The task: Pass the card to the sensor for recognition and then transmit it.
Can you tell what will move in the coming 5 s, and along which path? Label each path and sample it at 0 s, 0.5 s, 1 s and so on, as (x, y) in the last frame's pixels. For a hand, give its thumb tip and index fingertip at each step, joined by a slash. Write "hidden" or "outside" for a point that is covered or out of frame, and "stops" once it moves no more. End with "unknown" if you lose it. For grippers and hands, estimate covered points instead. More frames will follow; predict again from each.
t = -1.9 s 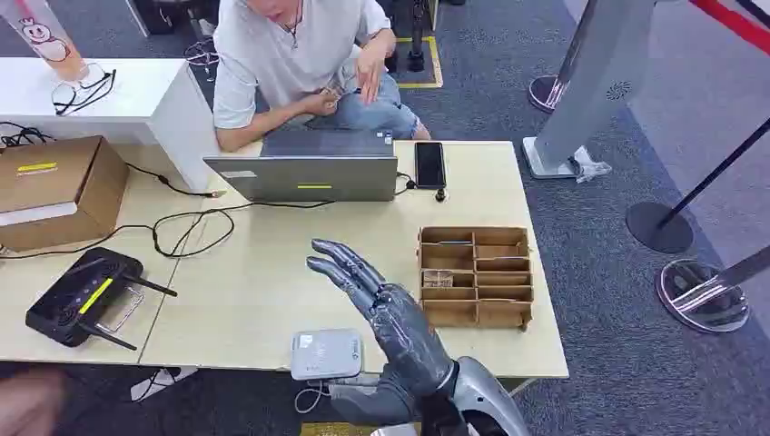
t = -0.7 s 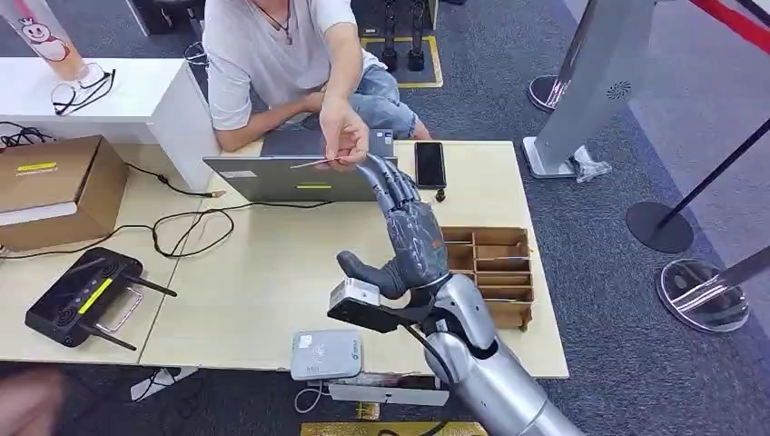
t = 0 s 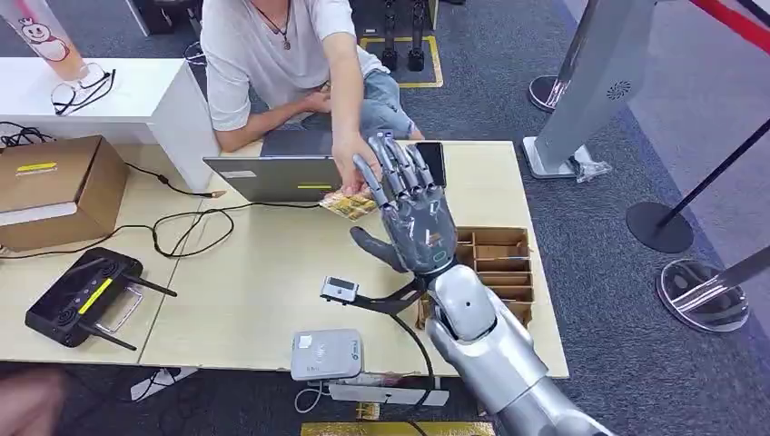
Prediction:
yellow printed card: (349, 205) (358, 215) (355, 211) (356, 209) (354, 214) (337, 237) (320, 265) (317, 294) (318, 323) (321, 337) (323, 347)
robot hand: (353, 230)/(355, 158) (371, 233)/(354, 162) (368, 224)/(357, 193) (364, 219)/(357, 203) (359, 221)/(353, 207) (345, 238)/(344, 222) (334, 258)/(335, 241) (332, 280)/(330, 264) (333, 306)/(330, 288) (335, 321)/(331, 301) (337, 332)/(333, 312)
human hand on the right: (348, 191)/(365, 195) (356, 195)/(371, 198) (357, 195)/(374, 192) (358, 196)/(375, 192) (355, 94)/(366, 109) (335, 76)/(350, 95) (322, 87)/(340, 101) (316, 84)/(331, 98) (314, 57)/(326, 76) (313, 63)/(324, 82) (311, 78)/(323, 96)

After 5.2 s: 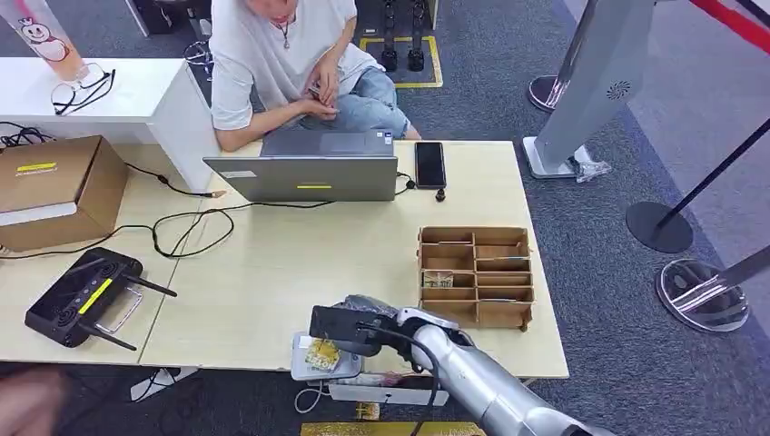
yellow printed card: (324, 351) (325, 351) (325, 351) (325, 351) (324, 352) (323, 352) (322, 350) (321, 348) (320, 345) (317, 337) (316, 315)
robot hand: (338, 336)/(333, 317) (339, 337)/(334, 318) (340, 338)/(334, 319) (340, 339)/(334, 319) (339, 339)/(334, 319) (338, 339)/(332, 318) (337, 337)/(330, 316) (336, 335)/(328, 314) (334, 332)/(327, 311) (331, 325)/(323, 306) (329, 306)/(322, 290)

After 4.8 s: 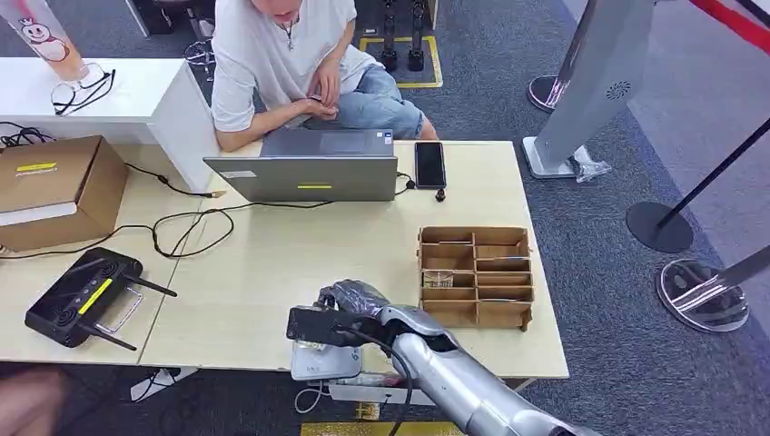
yellow printed card: (315, 330) (317, 291) (331, 257) (354, 226) (364, 201) (367, 179) (361, 159) (353, 154) (345, 151) (338, 102) (335, 76)
robot hand: (328, 319)/(320, 302) (329, 287)/(326, 270) (344, 257)/(345, 242) (367, 229)/(373, 215) (378, 204)/(383, 192) (381, 182)/(384, 171) (371, 164)/(372, 151) (358, 164)/(361, 146) (351, 186)/(368, 135) (348, 210)/(386, 133) (383, 254)/(410, 173)
human hand on the right: (310, 90)/(324, 102) (312, 83)/(323, 97) (322, 75)/(326, 98) (337, 69)/(333, 103) (355, 97)/(335, 133) (372, 137)/(336, 169) (355, 145)/(331, 169) (339, 148)/(327, 168) (328, 141)/(318, 154) (319, 89)/(319, 104) (325, 65)/(335, 84)

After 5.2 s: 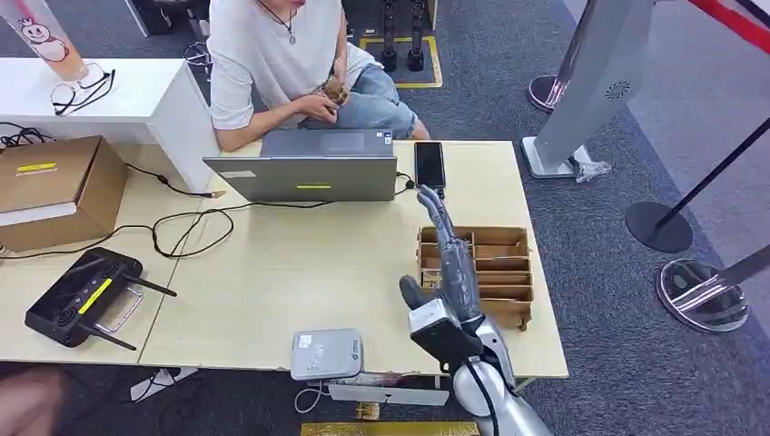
robot hand: (405, 279)/(419, 195) (417, 317)/(413, 229) (415, 328)/(405, 237) (405, 331)/(397, 240) (404, 336)/(398, 242) (381, 321)/(383, 230) (375, 311)/(399, 224) (388, 305)/(422, 226) (410, 307)/(440, 234) (428, 314)/(446, 245) (446, 321)/(456, 252)
human hand on the left: (330, 98)/(338, 110) (331, 101)/(339, 116) (333, 102)/(343, 118) (336, 87)/(349, 102) (334, 88)/(347, 100) (334, 86)/(347, 98) (334, 91)/(348, 103) (335, 93)/(348, 104) (335, 92)/(349, 100) (334, 87)/(346, 93) (331, 82)/(344, 89)
human hand on the right: (331, 79)/(342, 98) (325, 93)/(336, 108) (328, 98)/(340, 116) (333, 88)/(344, 110) stops

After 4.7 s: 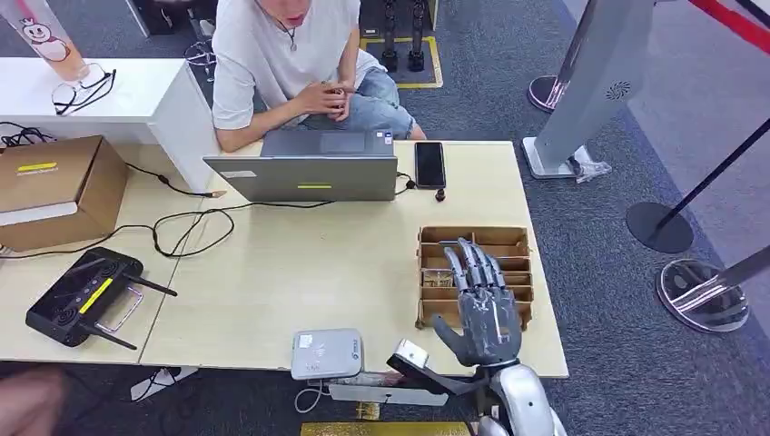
robot hand: (436, 318)/(446, 249) (453, 322)/(463, 254) (473, 331)/(479, 264) (496, 337)/(496, 269) (509, 341)/(504, 271) (507, 326)/(498, 264) (504, 324)/(498, 273) (503, 322)/(498, 276) (503, 318)/(499, 281) (503, 314)/(500, 286) (503, 309)/(500, 291)

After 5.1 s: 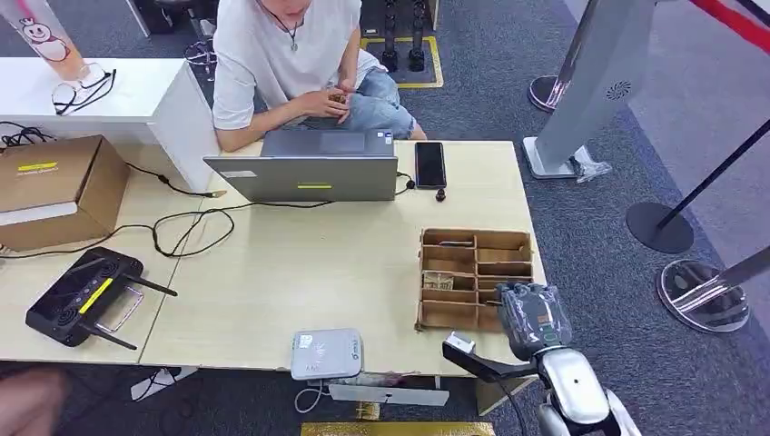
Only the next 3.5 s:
yellow printed card: (502, 303) (494, 290) (487, 277) (481, 264) (466, 246) (467, 234) (437, 230) (398, 227)
robot hand: (503, 308)/(501, 291) (498, 298)/(495, 283) (493, 288)/(489, 275) (488, 281)/(488, 268) (474, 267)/(473, 253) (473, 253)/(475, 239) (443, 246)/(444, 234) (405, 244)/(405, 220)
human hand on the right: (337, 89)/(343, 117) (350, 77)/(355, 106) (363, 64)/(368, 96) (376, 54)/(362, 91) (407, 111)/(372, 151) (431, 155)/(423, 196) (448, 196)/(435, 219) (412, 211)/(414, 217)

